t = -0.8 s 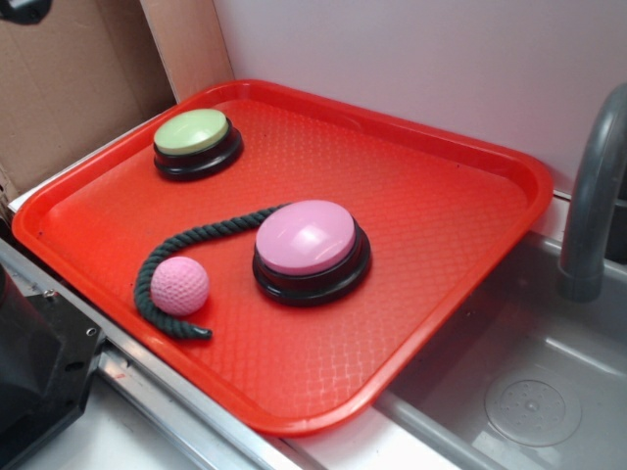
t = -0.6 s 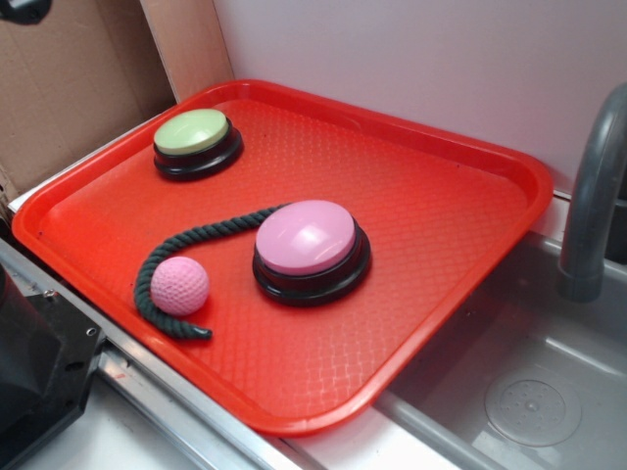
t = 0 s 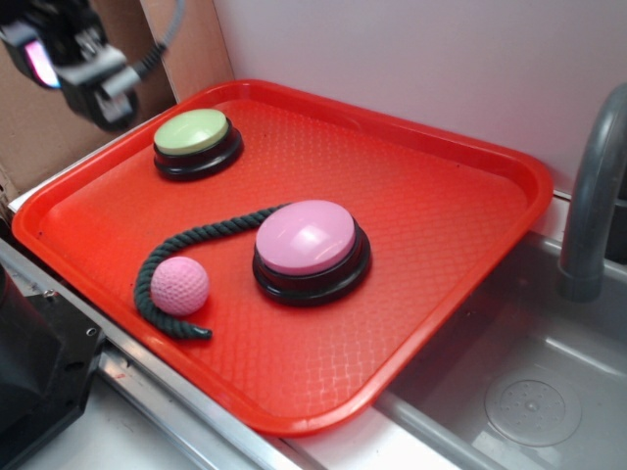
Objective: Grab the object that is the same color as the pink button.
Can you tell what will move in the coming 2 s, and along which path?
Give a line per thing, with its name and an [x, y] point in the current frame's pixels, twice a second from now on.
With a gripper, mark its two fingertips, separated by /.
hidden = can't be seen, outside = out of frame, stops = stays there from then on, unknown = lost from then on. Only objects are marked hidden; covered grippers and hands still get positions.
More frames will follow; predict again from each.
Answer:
pink golf ball: [179, 286] [179, 286] [179, 286] [171, 285] [154, 204]
robot's right gripper: [69, 91]/[117, 120] [150, 204]/[203, 247] [168, 266]/[216, 314] [166, 280]/[208, 317] [146, 200]/[186, 217]

